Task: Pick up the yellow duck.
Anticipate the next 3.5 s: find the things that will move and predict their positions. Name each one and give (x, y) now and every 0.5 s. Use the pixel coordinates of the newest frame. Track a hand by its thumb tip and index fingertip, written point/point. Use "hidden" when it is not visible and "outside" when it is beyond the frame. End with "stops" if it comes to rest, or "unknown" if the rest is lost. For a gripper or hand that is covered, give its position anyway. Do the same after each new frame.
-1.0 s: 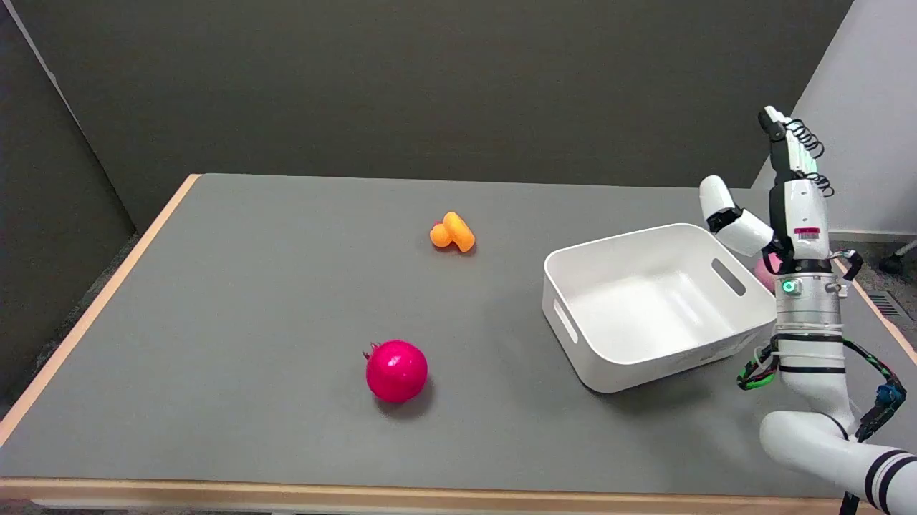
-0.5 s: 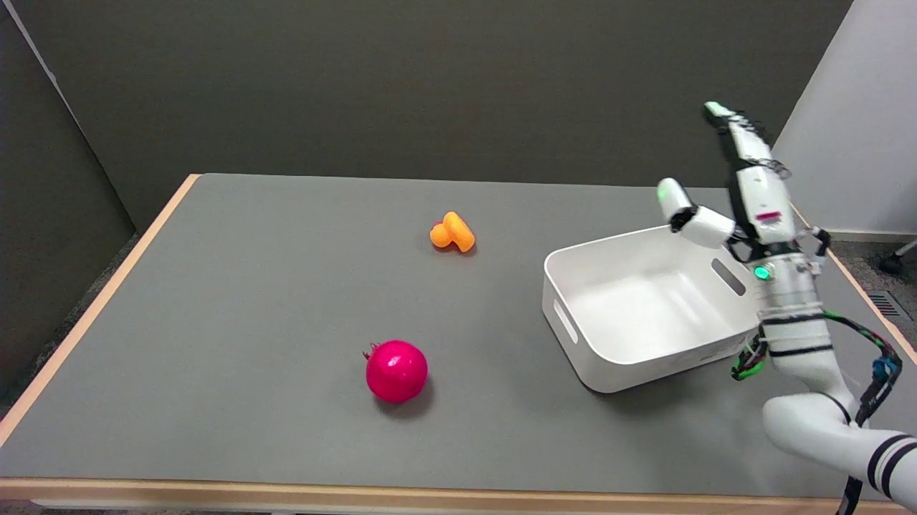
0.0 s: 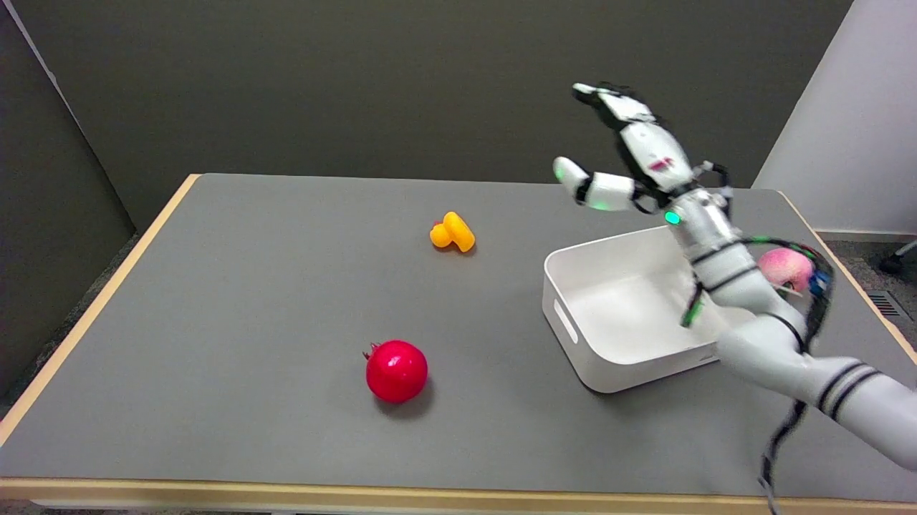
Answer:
white robot hand: (559, 162)/(576, 89) (464, 175)/(476, 119) (432, 222)/(442, 175) (423, 235)/(430, 190) (433, 237)/(438, 189) (447, 243)/(449, 199) (443, 255)/(456, 213) (441, 255)/(457, 212)

